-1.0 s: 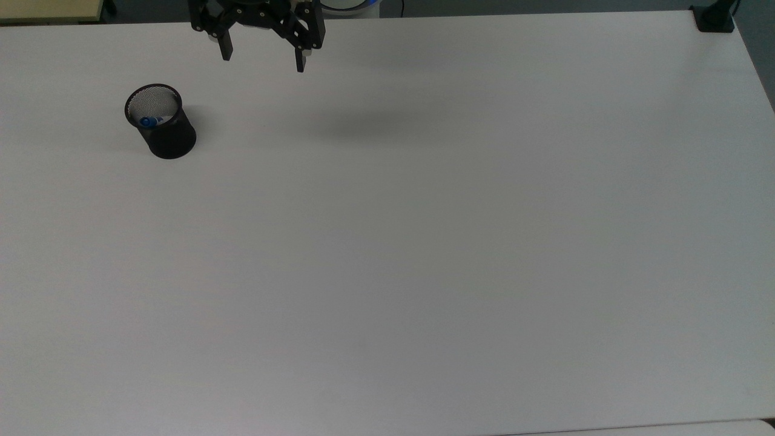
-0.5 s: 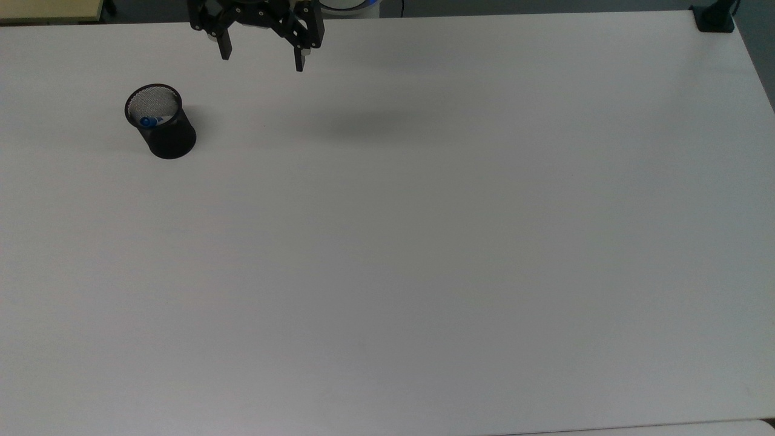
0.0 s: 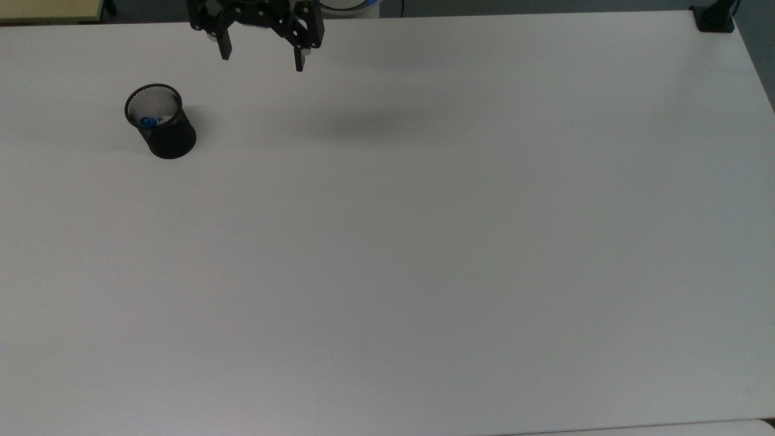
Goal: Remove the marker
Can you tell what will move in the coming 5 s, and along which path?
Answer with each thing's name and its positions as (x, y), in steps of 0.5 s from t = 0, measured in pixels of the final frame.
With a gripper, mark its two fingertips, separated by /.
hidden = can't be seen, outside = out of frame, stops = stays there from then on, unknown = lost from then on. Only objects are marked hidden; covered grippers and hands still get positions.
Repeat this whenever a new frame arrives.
blue and white marker: (165, 128) (165, 128) (165, 128) (165, 128) (165, 128) (165, 128) (167, 128) (168, 124) (152, 97) (221, 80) (321, 109)
black mesh pen cup: (161, 121) (161, 121) (161, 121) (161, 121) (161, 121) (161, 121) (162, 121) (175, 119) stops
gripper: (231, 60)/(299, 71) (229, 59)/(297, 70) (169, 40)/(239, 35) (110, 50)/(177, 50) (101, 85)/(163, 90) (126, 116)/(182, 125) (145, 127)/(171, 131) (148, 128)/(160, 130) (130, 104)/(141, 107) (188, 80)/(201, 82) (314, 119)/(326, 120)

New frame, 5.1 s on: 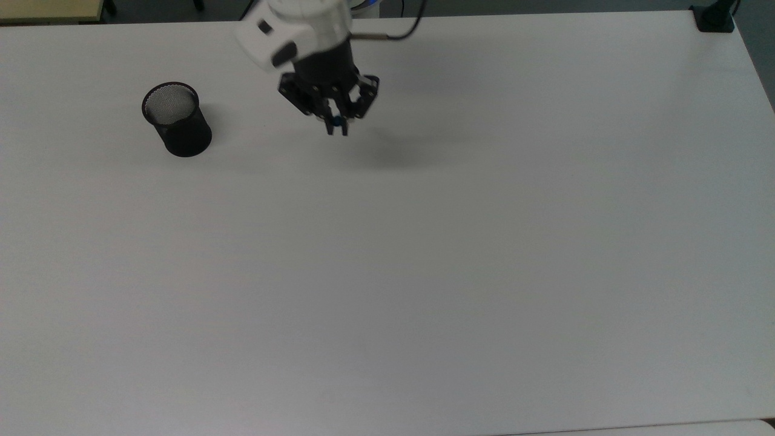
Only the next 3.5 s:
blue and white marker: (348, 122) (370, 143) (374, 159) (377, 167) stops
gripper: (333, 133)/(345, 134) (363, 165)/(374, 165) (363, 189)/(375, 190) (349, 188)/(393, 192) (313, 133)/(372, 144) (251, 32)/(315, 51) (223, 6)/(290, 20) (215, 17)/(284, 27)

